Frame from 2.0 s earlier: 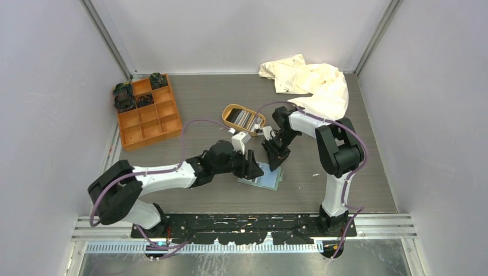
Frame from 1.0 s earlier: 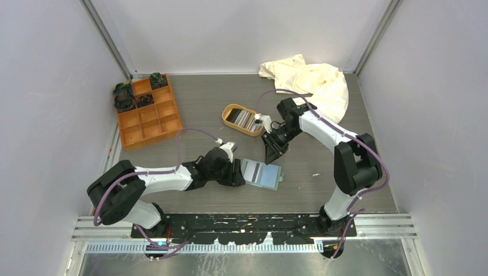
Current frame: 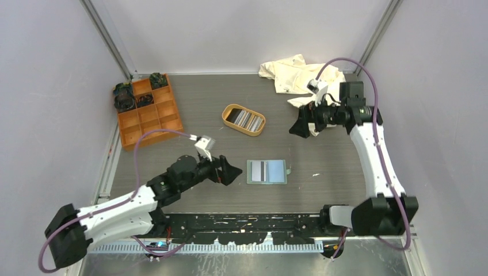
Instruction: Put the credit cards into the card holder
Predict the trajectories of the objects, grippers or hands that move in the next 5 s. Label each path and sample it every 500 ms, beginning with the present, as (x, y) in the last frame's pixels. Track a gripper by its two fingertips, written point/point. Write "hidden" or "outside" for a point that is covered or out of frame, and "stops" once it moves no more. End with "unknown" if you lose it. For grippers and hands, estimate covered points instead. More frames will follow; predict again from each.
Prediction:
oval orange tray of cards: (243, 120) (243, 120) (243, 120) (243, 120) (243, 120) (244, 121) (245, 126) (246, 131) stops
robot's left gripper: (225, 161)/(241, 169) (204, 147)/(224, 155) (201, 138)/(221, 149) (191, 141)/(211, 152) (189, 141)/(209, 152) (189, 141)/(208, 152) (190, 141)/(209, 152) (191, 142)/(210, 153) (201, 146)/(219, 153) (211, 149)/(226, 148) (216, 143)/(229, 140)
robot's right gripper: (290, 130)/(304, 121) (288, 110)/(302, 103) (245, 124)/(256, 116) (256, 132)/(270, 127) (255, 119)/(272, 122) (261, 123)/(265, 124) (266, 126)/(267, 126) (265, 128)/(267, 127) (262, 121)/(269, 116) (252, 120)/(262, 117) (250, 124)/(263, 122)

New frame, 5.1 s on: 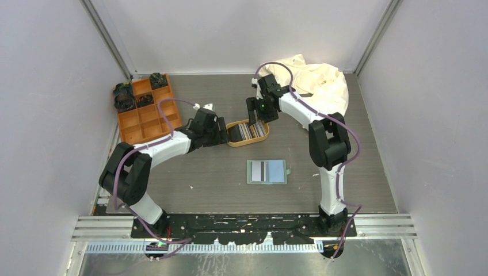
silver-white credit card: hidden hidden hidden hidden hidden hidden hidden (262, 132) (263, 132) (265, 132) (268, 124)
robot's left gripper: (217, 141)/(229, 139) (219, 141)/(230, 139) (222, 140)/(230, 138) (225, 140)/(231, 139) (226, 140)/(231, 139) (230, 140)/(234, 139) (230, 140)/(235, 139) (230, 139)/(236, 138) (230, 137)/(235, 136) (229, 135)/(234, 134) (223, 136)/(230, 136)
robot's right gripper: (250, 125)/(264, 122) (249, 129)/(264, 126) (247, 130)/(262, 127) (246, 129)/(256, 130) (241, 131)/(251, 133) (241, 133)/(253, 134) (243, 134)/(254, 136) (252, 127)/(260, 131) (257, 127)/(261, 129) (262, 128)/(263, 128) (269, 118)/(269, 118)

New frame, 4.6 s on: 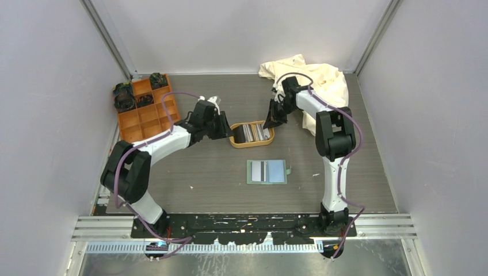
silver-white credit card: (266, 132) (269, 122) (269, 143) (273, 168) (274, 171) (274, 169) (272, 169) (271, 169) (270, 169) (272, 169) (274, 169)
robot's left gripper: (228, 135)/(233, 134) (220, 139)/(229, 139) (225, 163)/(232, 165) (229, 176)/(237, 177) (232, 176)/(240, 176) (235, 173)/(243, 173) (236, 175)/(244, 175) stops
robot's right gripper: (264, 128)/(264, 128) (270, 116)/(270, 116) (268, 146)/(268, 146) (273, 162)/(273, 162) stops

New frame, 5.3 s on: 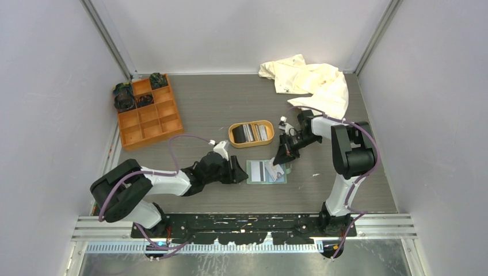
silver-white credit card: (274, 169) (269, 175) (268, 166) (268, 161) (269, 162) (268, 165) (266, 168) (261, 171) (251, 175) stops
robot's left gripper: (239, 175)/(247, 175) (236, 175)/(245, 175) (237, 172)/(245, 171) (257, 166)/(262, 165) (258, 162)/(262, 163) (256, 161)/(260, 163) (259, 165)/(260, 166) (253, 169)/(253, 169) (243, 173)/(243, 173) stops
robot's right gripper: (274, 164)/(274, 164) (268, 169)/(268, 169) (270, 158)/(270, 158) (267, 153)/(267, 153) (268, 155)/(268, 155) (268, 158)/(268, 158) (265, 163)/(265, 163) (269, 163)/(271, 158) (277, 176)/(279, 158) (277, 176)/(274, 158) (277, 176)/(274, 161)

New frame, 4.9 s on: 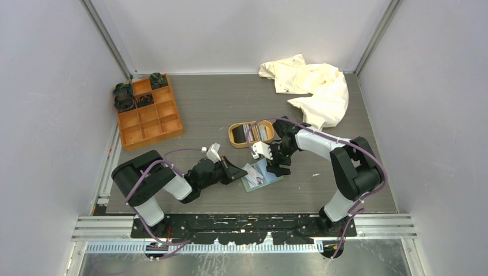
silver-white credit card: (253, 175) (256, 175) (258, 176) (261, 178) (263, 177) stops
robot's left gripper: (246, 172)/(246, 171) (250, 173)/(250, 172) (254, 172)/(254, 172) (254, 174)/(255, 174) (256, 173)/(257, 173) (257, 173)/(257, 173) stops
robot's right gripper: (277, 176)/(274, 161) (278, 177)/(275, 161) (278, 178)/(276, 162) (278, 178)/(276, 162) (279, 177)/(276, 162) (279, 177)/(276, 162) (278, 177)/(276, 162) (278, 177)/(276, 162) (278, 178)/(276, 163) (276, 179)/(274, 163) (266, 176)/(265, 168)

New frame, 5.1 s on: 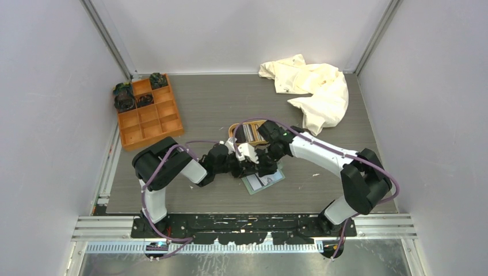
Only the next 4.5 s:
robot's left gripper: (257, 171)/(259, 170) (258, 171)/(259, 169) (258, 171)/(259, 169) (258, 170)/(260, 169) (251, 170)/(253, 168) (229, 158)/(241, 159) (220, 172)/(230, 171) (230, 178)/(237, 176) (239, 180)/(246, 179) (237, 181)/(245, 181)
robot's right gripper: (259, 176)/(259, 174) (256, 181)/(256, 179) (258, 178)/(258, 176) (266, 172)/(266, 171) (269, 169)/(270, 162) (268, 162)/(272, 150) (271, 172)/(278, 168) (272, 171)/(278, 169) (272, 172)/(277, 171) (268, 171)/(272, 171)

